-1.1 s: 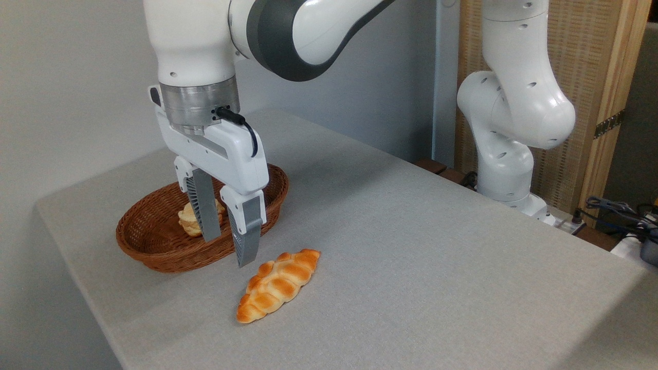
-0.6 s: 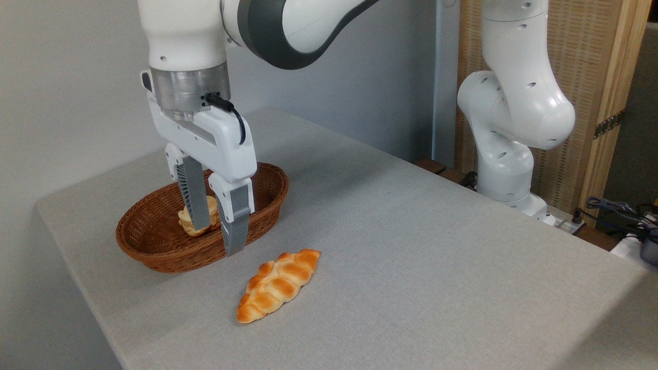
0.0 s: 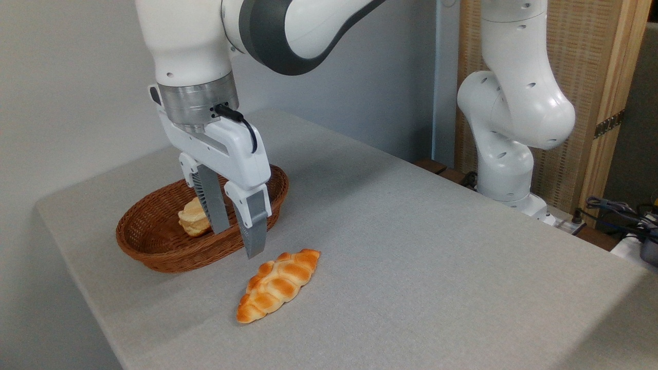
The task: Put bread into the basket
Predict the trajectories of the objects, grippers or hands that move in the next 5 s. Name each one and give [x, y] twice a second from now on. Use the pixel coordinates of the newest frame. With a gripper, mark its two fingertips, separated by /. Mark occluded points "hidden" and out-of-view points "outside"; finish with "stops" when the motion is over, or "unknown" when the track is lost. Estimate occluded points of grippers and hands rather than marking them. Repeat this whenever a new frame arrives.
golden croissant bread: [279, 285] [279, 285] [276, 283] [273, 279] [275, 280] [257, 268] [225, 231] [205, 201] [197, 198] [194, 203] [195, 210]
robot gripper: [220, 231]/[254, 256] [248, 253]/[283, 275] [266, 271]/[299, 290] [264, 270]/[293, 290] [267, 273]/[286, 284] [251, 257]/[269, 269] [220, 219]/[238, 232] [201, 191]/[216, 204] [194, 188]/[207, 203] [187, 185]/[203, 204] [193, 190]/[217, 217]

